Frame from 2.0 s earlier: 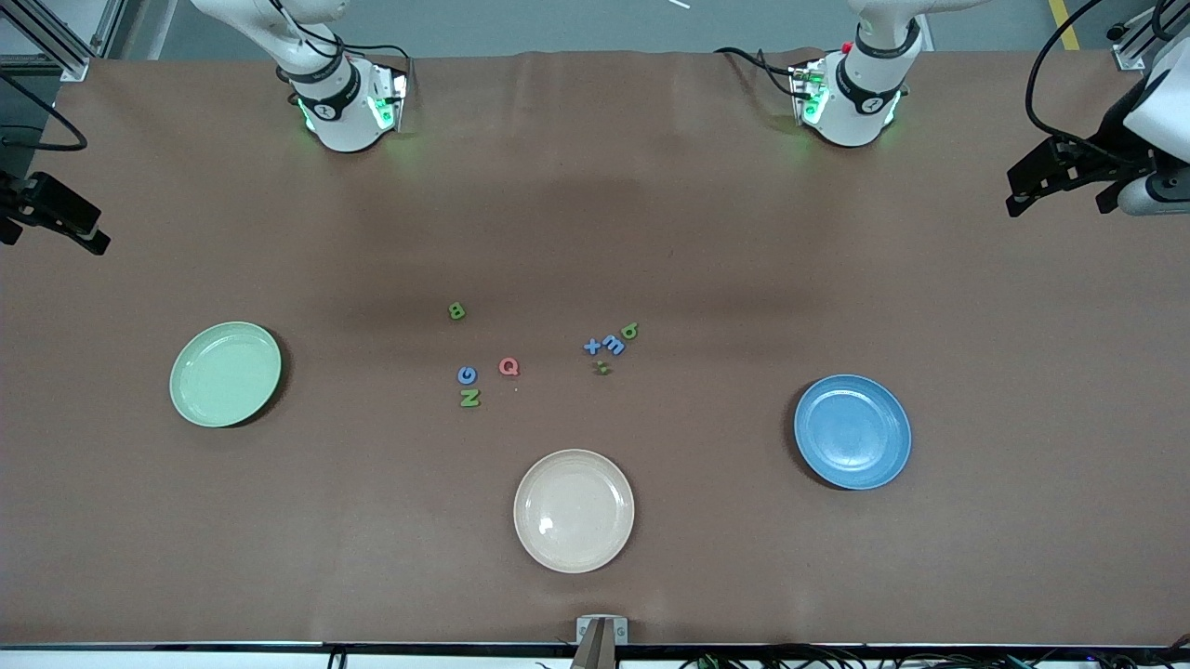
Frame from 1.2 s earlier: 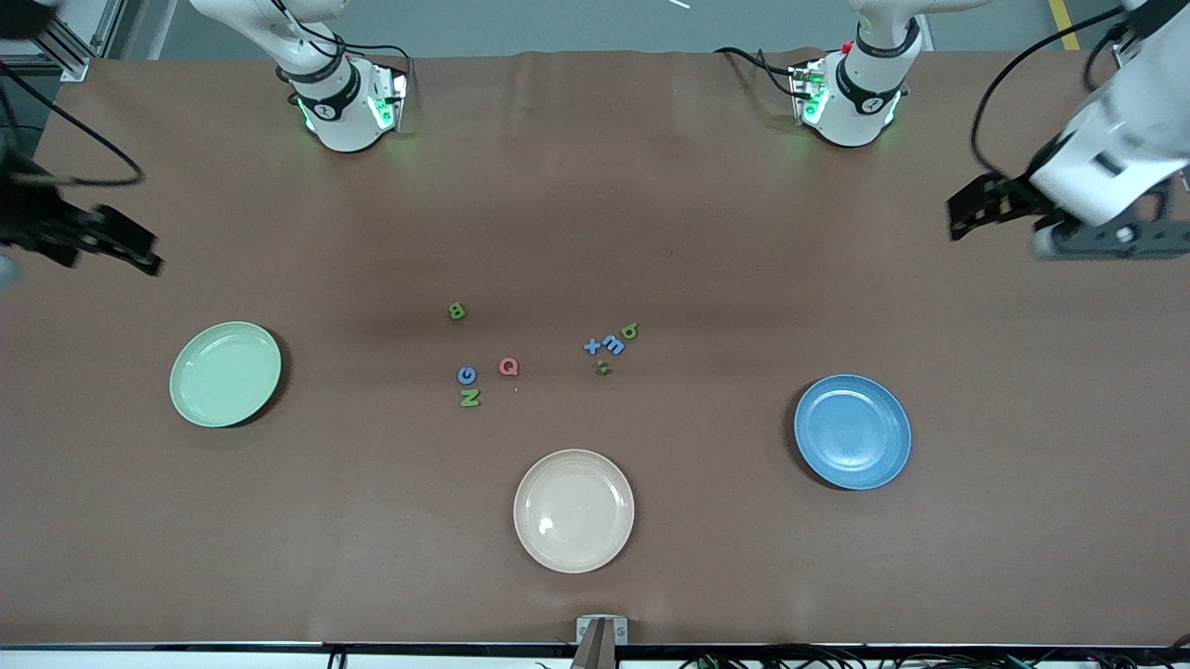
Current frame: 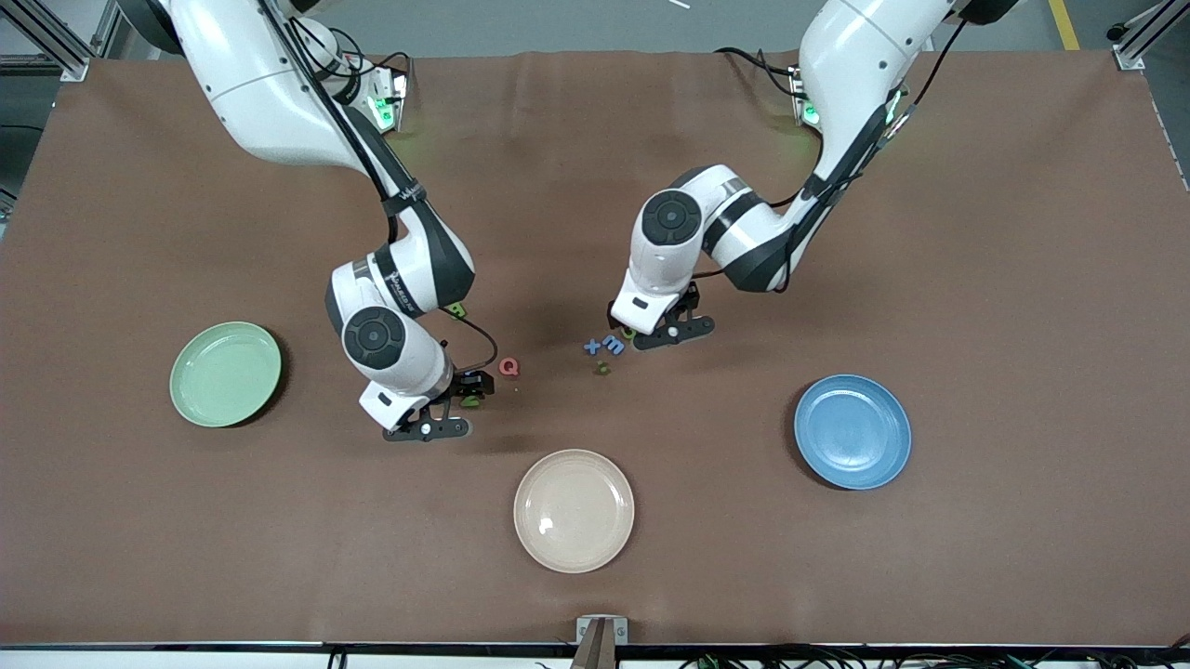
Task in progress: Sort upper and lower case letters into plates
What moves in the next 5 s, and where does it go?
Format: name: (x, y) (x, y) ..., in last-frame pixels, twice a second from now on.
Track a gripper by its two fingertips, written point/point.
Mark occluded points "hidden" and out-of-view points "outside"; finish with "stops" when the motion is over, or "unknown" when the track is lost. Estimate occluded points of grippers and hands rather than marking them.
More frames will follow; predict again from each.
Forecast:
robot's left gripper: (627, 328)/(673, 316) (612, 327)/(654, 313) (615, 320)/(656, 305) (615, 319)/(655, 304) (618, 335)/(656, 320) (623, 336)/(647, 326) (626, 334)/(643, 327) (664, 370)/(680, 361) (803, 421)/(819, 409) (842, 435)/(865, 419) (746, 428)/(782, 395)
robot's right gripper: (429, 398)/(480, 394) (435, 402)/(483, 398) (447, 405)/(483, 401) (458, 405)/(484, 403) (461, 405)/(479, 403) (361, 416)/(380, 412) (263, 389)/(281, 383) (223, 366)/(240, 360) (233, 361)/(250, 355) (213, 367)/(257, 353) (301, 346)/(351, 345)

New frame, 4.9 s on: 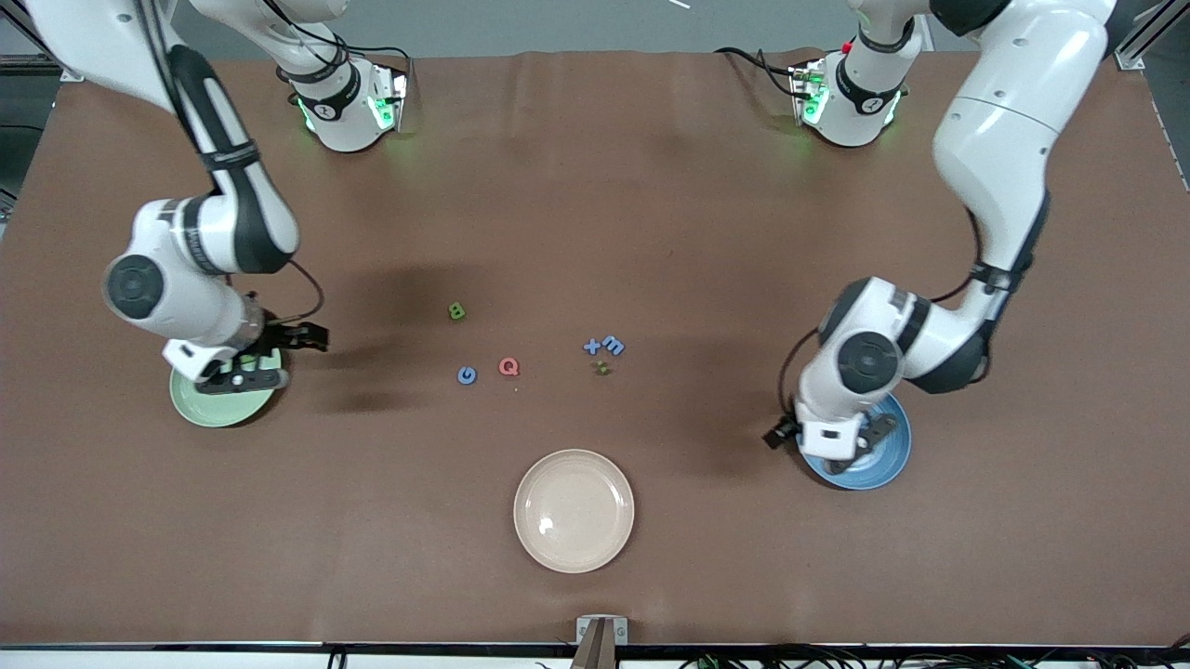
green letter B: (456, 310) (456, 310) hidden hidden hidden hidden hidden hidden hidden hidden (208, 361)
blue lowercase m: (614, 344) (614, 344) hidden hidden hidden hidden hidden hidden hidden hidden (865, 435)
robot's left gripper: (774, 436)/(812, 404) (658, 389)/(694, 357) (619, 362)/(649, 330) (610, 362)/(639, 332) (608, 354)/(630, 332) (611, 351)/(626, 335) (616, 359)/(626, 349) (734, 400)/(745, 391) (839, 426)/(852, 419) (815, 431)/(848, 414) (672, 389)/(710, 359)
robot's right gripper: (277, 352)/(327, 347) (369, 325)/(418, 328) (434, 312)/(482, 300) (433, 326)/(476, 308) (437, 328)/(476, 311) (438, 323)/(471, 308) (441, 317)/(470, 305) (449, 313)/(463, 307) (438, 316)/(451, 311) (284, 332)/(298, 327) (208, 348)/(221, 343)

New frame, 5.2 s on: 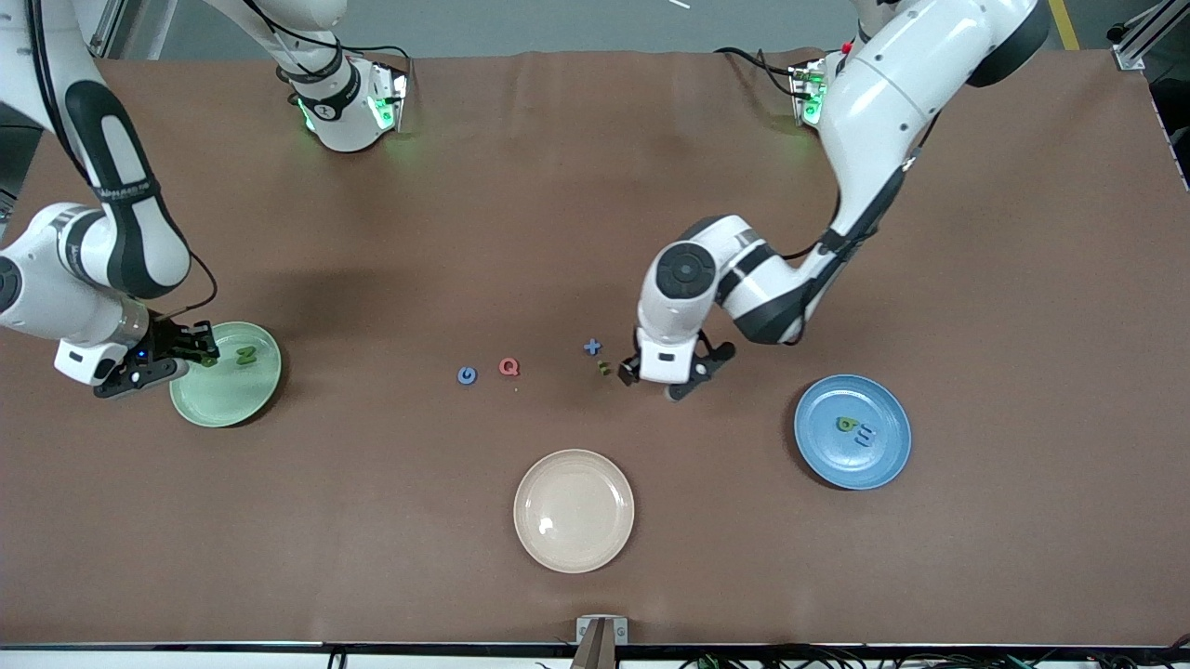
small olive green letter: (602, 368) hidden hidden hidden hidden hidden hidden (833, 431) stops
robot's left gripper: (635, 378)/(670, 350) (591, 378)/(615, 357) (599, 375)/(607, 368) (656, 416)/(659, 412) (794, 439)/(799, 435) (842, 427)/(854, 418) (757, 423)/(792, 390) (658, 388)/(691, 354) (591, 375)/(616, 344) (583, 372)/(603, 345) (581, 366)/(599, 341)
robot's right gripper: (202, 358)/(215, 354) (205, 374)/(222, 368) (214, 375)/(263, 365) (357, 352)/(407, 358) (424, 354)/(470, 365) (447, 356)/(485, 366) (453, 364)/(487, 372) (454, 374)/(477, 379) (458, 377)/(475, 381) (418, 378)/(435, 381) (276, 380)/(295, 380)

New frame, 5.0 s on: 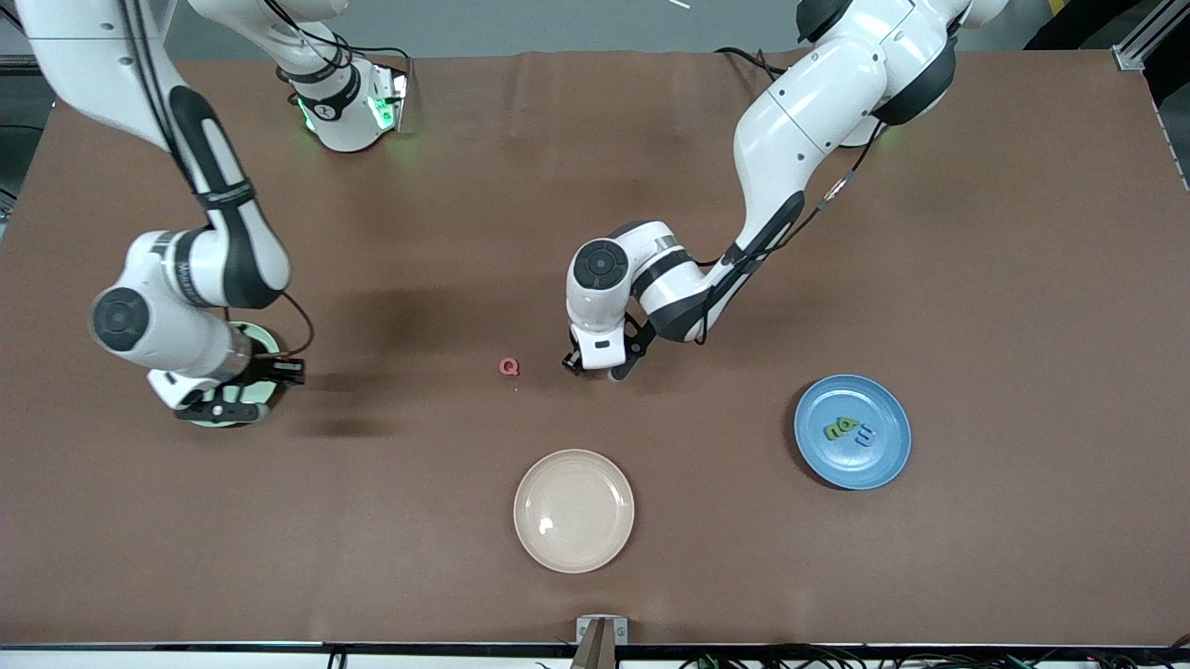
robot's left gripper: (581, 367)/(600, 342) (588, 359)/(596, 349) (665, 416)/(674, 405) (802, 443)/(814, 432) (852, 448)/(878, 425) (902, 428)/(956, 393) (986, 323)/(1063, 301) (1027, 232)/(1110, 221) (1010, 221)/(1090, 212) (997, 221)/(1078, 215) (998, 221)/(1078, 215)
robot's right gripper: (285, 379)/(303, 379) (245, 389)/(263, 387) (235, 395)/(262, 391) (284, 377)/(334, 377) (433, 348)/(481, 361) (491, 360)/(533, 380) (492, 362)/(526, 378) (499, 364)/(521, 375) (501, 366)/(520, 375) (405, 366)/(427, 373) (235, 384)/(258, 385)

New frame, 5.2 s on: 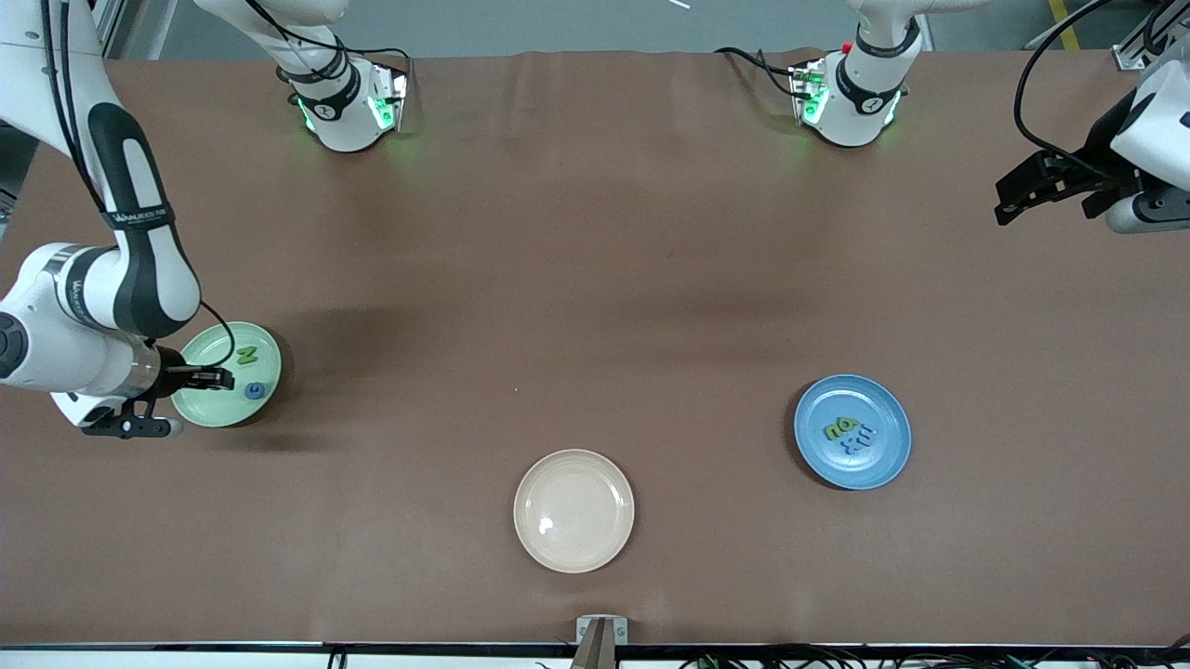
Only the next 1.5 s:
robot's right gripper: (208, 384)/(231, 385) (221, 392)/(242, 392) (201, 383)/(242, 382) (138, 301)/(200, 304)

